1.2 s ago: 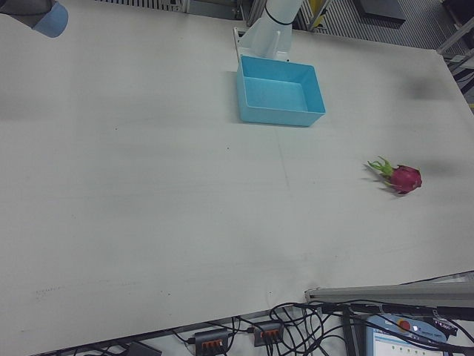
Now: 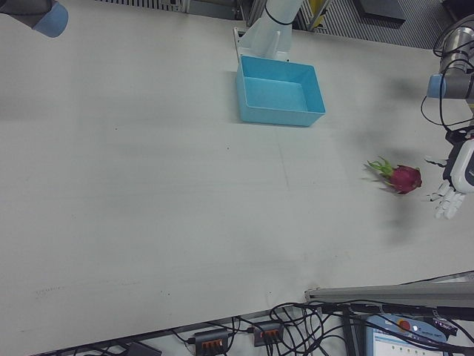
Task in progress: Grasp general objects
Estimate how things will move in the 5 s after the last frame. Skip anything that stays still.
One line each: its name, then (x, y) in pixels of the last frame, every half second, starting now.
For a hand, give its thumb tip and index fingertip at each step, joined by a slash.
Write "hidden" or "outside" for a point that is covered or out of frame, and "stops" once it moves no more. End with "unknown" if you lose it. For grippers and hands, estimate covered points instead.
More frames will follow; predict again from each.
pink dragon fruit: (400, 177) (400, 177) (400, 177) (400, 177) (398, 176) (396, 174) (384, 158) (371, 141) (347, 113) (311, 70) (300, 50)
white five-fingered robot hand: (425, 158)/(429, 199) (419, 158)/(420, 199) (413, 157)/(411, 199) (407, 157)/(402, 199) (402, 160)/(398, 194) (396, 162)/(393, 189) (385, 149)/(377, 173) (374, 136)/(362, 156) (350, 110)/(334, 125) (311, 70)/(292, 77) (301, 52)/(281, 54)

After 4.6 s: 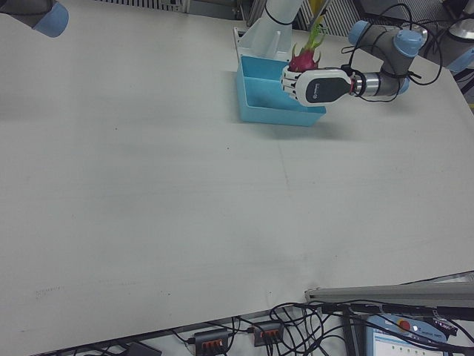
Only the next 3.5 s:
pink dragon fruit: (304, 62) (299, 47) (293, 46) (283, 68) (273, 74) (262, 78) stops
white five-fingered robot hand: (304, 63)/(284, 68) (300, 49)/(280, 51) (296, 42)/(277, 41) (295, 49)/(276, 44) (349, 78)/(332, 85) (407, 109)/(392, 128) outside outside

